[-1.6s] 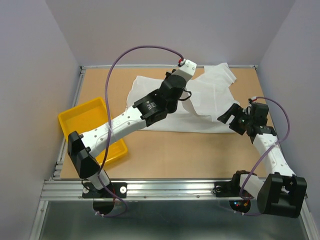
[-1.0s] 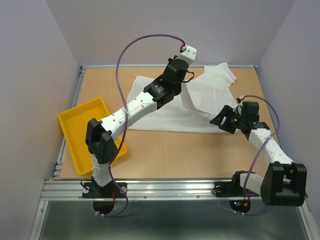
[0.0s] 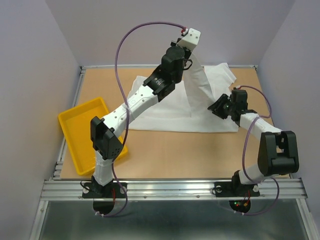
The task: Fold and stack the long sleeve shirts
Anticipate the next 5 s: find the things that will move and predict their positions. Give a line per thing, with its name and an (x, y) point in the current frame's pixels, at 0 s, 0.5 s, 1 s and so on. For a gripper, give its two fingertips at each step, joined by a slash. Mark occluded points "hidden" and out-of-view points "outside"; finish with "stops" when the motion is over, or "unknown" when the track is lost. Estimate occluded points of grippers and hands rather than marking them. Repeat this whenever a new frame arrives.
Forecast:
robot's left gripper: (179, 46)/(179, 46) (179, 65)/(179, 65) (178, 66)/(178, 66) (174, 75)/(174, 75) (170, 82)/(170, 82) (167, 81)/(167, 81) (168, 74)/(168, 74) (169, 65)/(169, 65) (170, 66)/(170, 66) (170, 70)/(170, 70) (161, 90)/(161, 90)
robot's right gripper: (208, 108)/(212, 111) (219, 103)/(226, 108) (220, 118)/(228, 123) (220, 116)/(226, 120) (218, 115)/(225, 119) (208, 109)/(217, 111) (198, 109)/(206, 107) (198, 115)/(202, 113) (197, 125)/(200, 124) (207, 130)/(212, 130) (215, 113)/(224, 117)

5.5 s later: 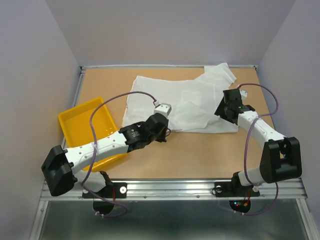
white long sleeve shirt: (184, 103) (183, 106) (183, 106) (189, 109) (189, 109) (188, 109) (190, 110) (191, 110) (191, 110) (192, 110) (195, 109)
robot's left gripper: (165, 132)/(165, 132) (161, 155)/(161, 155) (162, 155)/(162, 155) (164, 152)/(164, 152) (164, 151)/(164, 151) (164, 152)/(164, 152) (164, 152)/(164, 152) (163, 152)/(163, 152) (162, 152)/(162, 152) (161, 152)/(161, 152) (161, 124)/(161, 124)
robot's right gripper: (219, 113)/(228, 118) (217, 117)/(224, 120) (222, 121)/(222, 121) (229, 131)/(229, 131) (226, 119)/(232, 126) (219, 117)/(227, 121) (223, 126)/(229, 128) (229, 126)/(234, 127) (233, 127)/(238, 128) (240, 126)/(240, 126) (241, 133)/(241, 133)

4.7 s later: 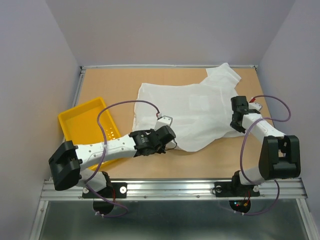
white long sleeve shirt: (193, 110) (196, 109) stops
robot's left gripper: (161, 145)/(161, 145) (162, 117)/(162, 117) (171, 82)/(171, 82) (185, 74)/(185, 74) (195, 59)/(195, 59) (194, 59)/(194, 59) (193, 58)/(193, 58) (194, 58)/(194, 58) (204, 64)/(204, 64) (204, 64)/(204, 64) (198, 82)/(198, 82)
robot's right gripper: (240, 130)/(240, 130) (237, 132)/(237, 132) (238, 129)/(238, 129) (243, 127)/(243, 127) (243, 111)/(245, 122) (228, 114)/(230, 116) (223, 116)/(225, 118) (212, 115)/(217, 119) (215, 112)/(218, 115) (225, 105)/(228, 109) (224, 110)/(227, 114)

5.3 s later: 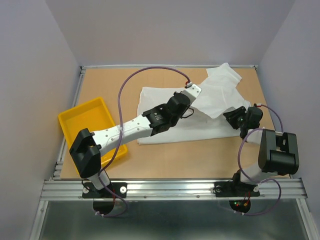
robot's left gripper: (180, 103)/(180, 103) (169, 128)/(175, 133) (161, 137)/(176, 141) (152, 138)/(161, 135) (157, 134)/(163, 132) (159, 132)/(162, 131) (159, 132)/(162, 131) (159, 131)/(164, 129) (143, 132)/(148, 129) (142, 134)/(146, 132) (141, 134)/(146, 132)
robot's right gripper: (224, 113)/(226, 117) (224, 115)/(227, 120) (220, 119)/(226, 124) (211, 124)/(218, 127) (208, 127)/(216, 129) (208, 127)/(215, 130) (208, 127)/(215, 130) (190, 137)/(199, 136) (167, 144)/(174, 138) (165, 145)/(170, 141) (168, 142)/(168, 142)

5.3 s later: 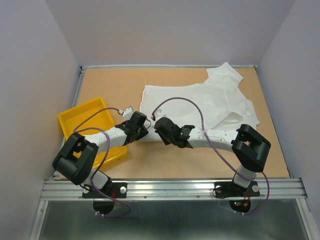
robot's left gripper: (142, 134)/(146, 132) (141, 136)/(145, 133) (141, 136)/(145, 134) (141, 137)/(145, 134) (136, 137)/(146, 131) (149, 128)/(157, 123) (153, 133)/(159, 130) (155, 131)/(155, 131) (152, 130)/(152, 129) (145, 131)/(153, 127) (156, 123)/(163, 121)
robot's right gripper: (166, 135)/(166, 135) (166, 120)/(166, 120) (175, 97)/(175, 97) (160, 120)/(160, 120) (161, 116)/(173, 115) (213, 108)/(224, 114) (216, 110)/(226, 117) (221, 115)/(230, 123) (228, 121)/(234, 130) (231, 109)/(237, 120) (214, 103)/(219, 110)

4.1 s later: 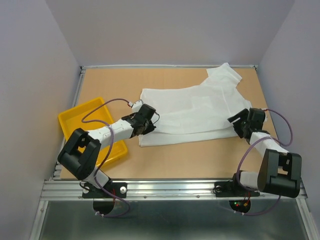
white long sleeve shirt: (199, 110) (199, 110) (199, 110) (199, 110) (196, 112) (196, 112) (194, 116) (192, 125) stops
robot's left gripper: (151, 129)/(152, 128) (145, 129)/(153, 125) (156, 125)/(162, 122) (154, 128)/(159, 125) (145, 129)/(153, 124) (144, 124)/(155, 120) (142, 131)/(152, 128) (132, 139)/(145, 135) (122, 105)/(136, 101) (129, 106)/(141, 104) (131, 107)/(141, 106)
robot's right gripper: (228, 119)/(235, 128) (230, 106)/(236, 116) (213, 106)/(218, 113) (234, 115)/(236, 122) (240, 104)/(244, 111) (217, 119)/(223, 122) (213, 127)/(219, 130) (209, 143)/(218, 146) (223, 105)/(233, 110) (225, 100)/(234, 105) (221, 97)/(229, 101)

